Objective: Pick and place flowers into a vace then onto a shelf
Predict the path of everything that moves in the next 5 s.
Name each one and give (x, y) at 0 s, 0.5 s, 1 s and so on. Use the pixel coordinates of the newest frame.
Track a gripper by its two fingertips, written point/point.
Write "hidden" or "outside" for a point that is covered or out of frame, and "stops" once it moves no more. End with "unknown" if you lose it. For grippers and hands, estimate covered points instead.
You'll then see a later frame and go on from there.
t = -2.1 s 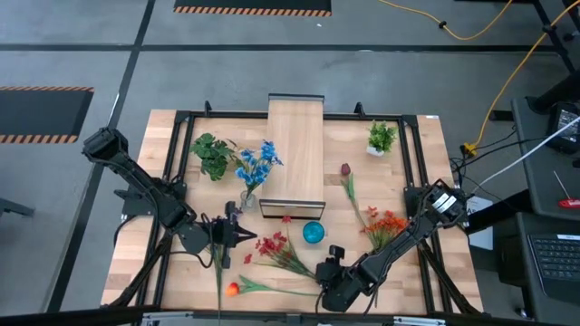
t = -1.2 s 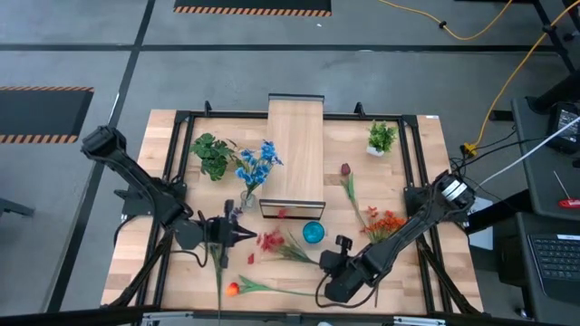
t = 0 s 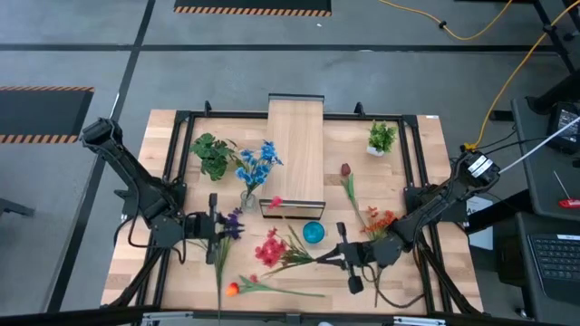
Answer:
red flower bunch: (278, 249) (276, 229) (274, 207) (274, 196) (272, 190) (270, 187) (269, 185) (269, 179) (266, 176) (235, 177) (232, 172)
robot's left gripper: (245, 226)/(245, 230) (252, 209)/(253, 221) (269, 208)/(269, 221) (283, 205)/(281, 218) (289, 200)/(288, 214) (291, 193)/(290, 206) (292, 194)/(290, 207) (292, 202)/(292, 203) (287, 202)/(287, 202) (260, 198)/(260, 199) (245, 191)/(245, 191)
robot's right gripper: (317, 261)/(317, 261) (305, 243)/(305, 243) (298, 224)/(298, 223) (297, 218)/(297, 217) (294, 208)/(294, 208) (291, 203)/(290, 203) (290, 204)/(289, 203) (290, 205)/(289, 202) (292, 211)/(290, 203) (297, 212)/(297, 211) (297, 214)/(297, 214)

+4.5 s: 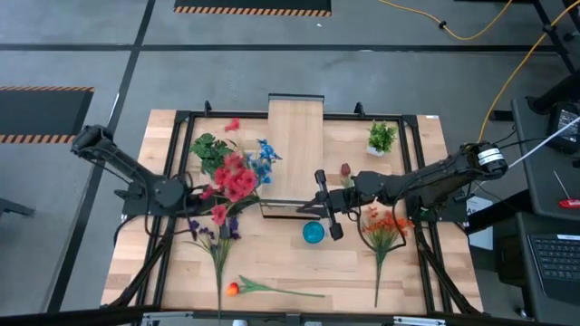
red flower bunch: (235, 177) (232, 172) (231, 167) (234, 166) (237, 165) (239, 164) (238, 164) (241, 167) (234, 174) (225, 179) (226, 175)
robot's left gripper: (260, 198)/(260, 199) (245, 191)/(245, 191) (240, 185)/(240, 185) (237, 181)/(237, 181) (240, 184)/(240, 184) (246, 184)/(246, 184) (247, 184)/(248, 184) (247, 186)/(249, 190) (245, 189)/(248, 198) (231, 185)/(236, 194) (235, 182)/(240, 191)

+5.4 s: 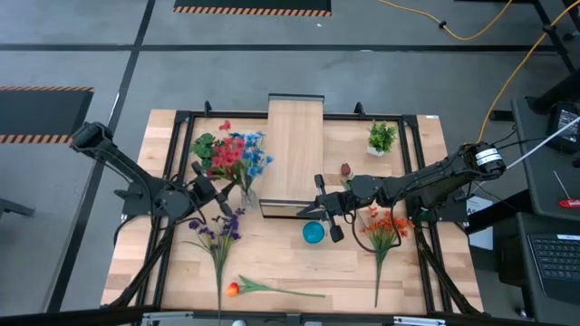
robot's left gripper: (234, 169)/(240, 177) (233, 169)/(239, 180) (234, 175)/(239, 186) (235, 182)/(239, 193) (230, 195)/(232, 206) (236, 221)/(236, 222) (247, 242)/(247, 242) stops
robot's right gripper: (297, 216)/(297, 215) (297, 216)/(297, 215) (297, 216)/(297, 216) (297, 216)/(297, 216) (298, 217)/(298, 216) (301, 223)/(301, 223) (310, 245)/(310, 244) (308, 270)/(308, 269) (307, 290)/(307, 289) (309, 305)/(308, 296) (309, 301)/(308, 292)

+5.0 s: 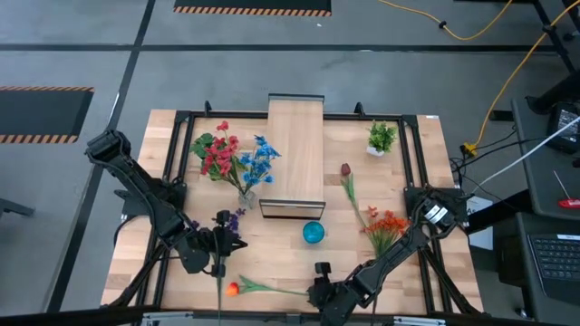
orange tulip: (261, 288) (261, 288) (261, 291) (264, 285) (267, 278) (270, 272) (267, 271) (266, 270) (265, 272) (257, 277) (249, 282)
robot's left gripper: (247, 245)/(247, 245) (247, 244)/(247, 244) (248, 243)/(248, 243) (248, 243)/(248, 243) (248, 243)/(248, 243) (247, 243)/(247, 243) (247, 243)/(247, 243) (247, 243)/(247, 243) (239, 241)/(239, 242) (240, 232)/(240, 235) (243, 232)/(242, 241)
robot's right gripper: (309, 301)/(308, 292) (308, 294)/(308, 287) (308, 289)/(308, 289) (310, 282)/(310, 282) (315, 279)/(315, 279) (316, 277)/(316, 277) (315, 276)/(315, 276) (315, 271)/(315, 271) stops

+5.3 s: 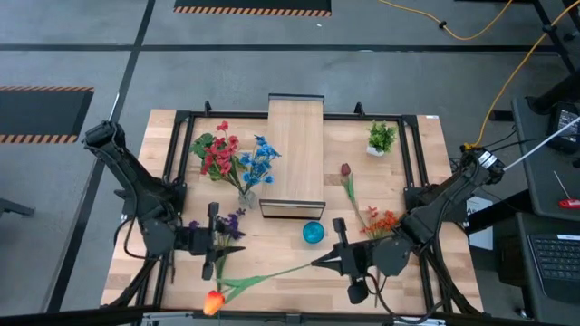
orange tulip: (244, 285) (234, 275) (227, 267) (224, 262) (223, 258) (223, 253) (225, 236) (225, 223) (224, 214) (224, 206) (225, 204)
robot's left gripper: (247, 236)/(246, 247) (258, 247)/(257, 260) (260, 252)/(257, 264) (258, 250)/(255, 262) (254, 250)/(252, 263) (259, 247)/(259, 247) (261, 220)/(261, 220) (241, 211)/(241, 212) (235, 203)/(236, 203) (239, 200)/(239, 200) (239, 198)/(239, 199)
robot's right gripper: (312, 263)/(312, 263) (302, 257)/(302, 257) (295, 246)/(295, 246) (291, 238)/(291, 238) (291, 237)/(291, 237) (291, 237)/(291, 237) (295, 241)/(293, 233) (300, 228)/(300, 227) (304, 228)/(304, 228) stops

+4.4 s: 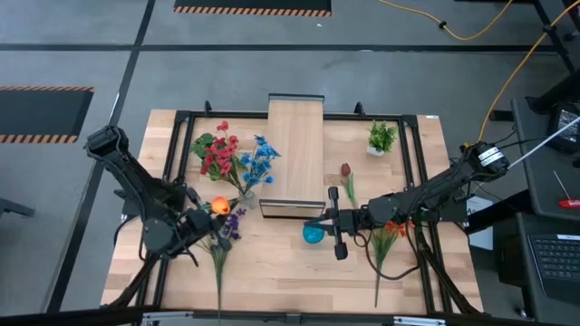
red flower bunch: (223, 158) (223, 158) (223, 158) (223, 158) (223, 158) (223, 158) (223, 158) (223, 157) (224, 154) (229, 145) (231, 140)
orange tulip: (224, 206) (224, 204) (223, 210) (227, 229) (233, 234) (223, 216) (229, 205) (234, 196) (232, 188) (231, 184) (232, 180)
clear glass vase: (246, 198) (246, 198) (246, 198) (246, 198) (246, 198) (246, 198) (246, 198) (246, 198) (246, 197) (245, 189) (245, 185)
robot's left gripper: (238, 200)/(238, 200) (239, 199)/(239, 199) (236, 193)/(236, 193) (249, 232)/(249, 232) (252, 240)/(252, 240) (238, 210)/(239, 211) (238, 202)/(239, 202) (241, 192)/(241, 192) stops

